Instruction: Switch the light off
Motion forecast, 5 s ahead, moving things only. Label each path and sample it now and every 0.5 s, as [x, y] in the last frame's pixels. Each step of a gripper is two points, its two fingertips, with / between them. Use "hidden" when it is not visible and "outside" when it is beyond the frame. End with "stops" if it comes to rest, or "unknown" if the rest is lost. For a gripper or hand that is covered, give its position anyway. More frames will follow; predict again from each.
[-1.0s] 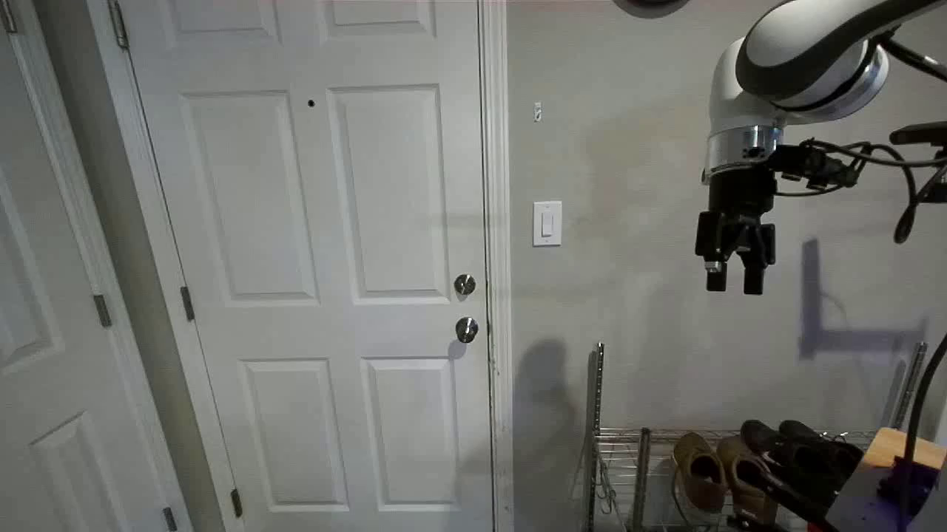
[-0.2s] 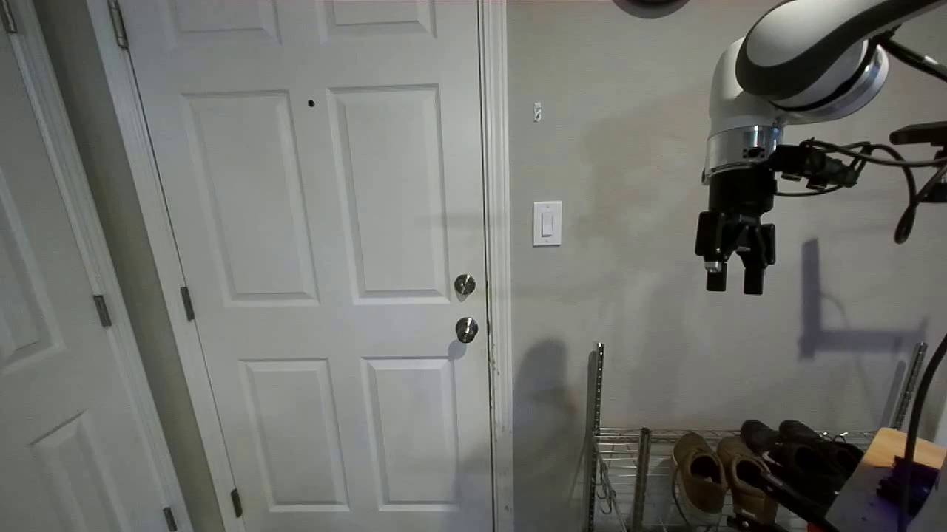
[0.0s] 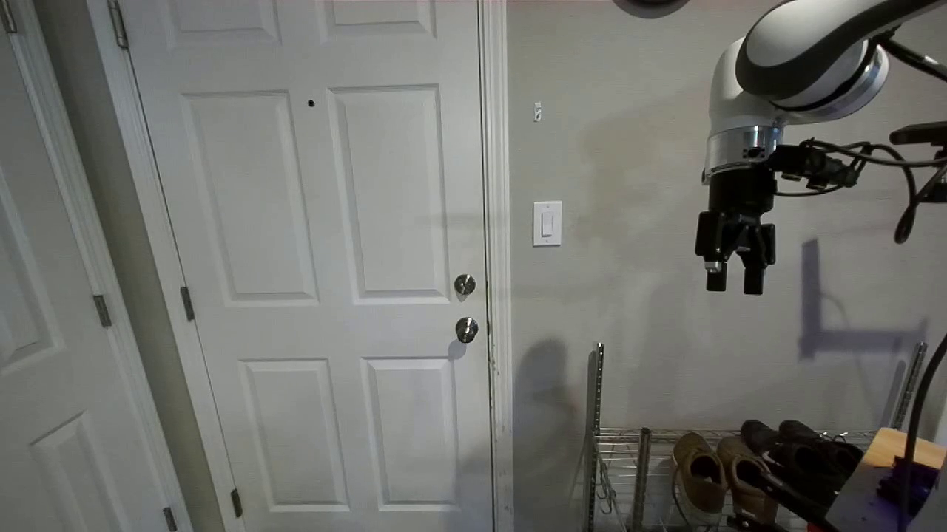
gripper: [753, 294]/[717, 292] [755, 291]/[721, 290] [724, 320]/[708, 321] [658, 312]/[656, 312] [614, 297]/[612, 298] [581, 283]/[579, 283] [579, 270]/[577, 271] [577, 242]/[576, 243] [560, 246]/[559, 246] [549, 244]/[548, 244] [551, 243]/[550, 243]

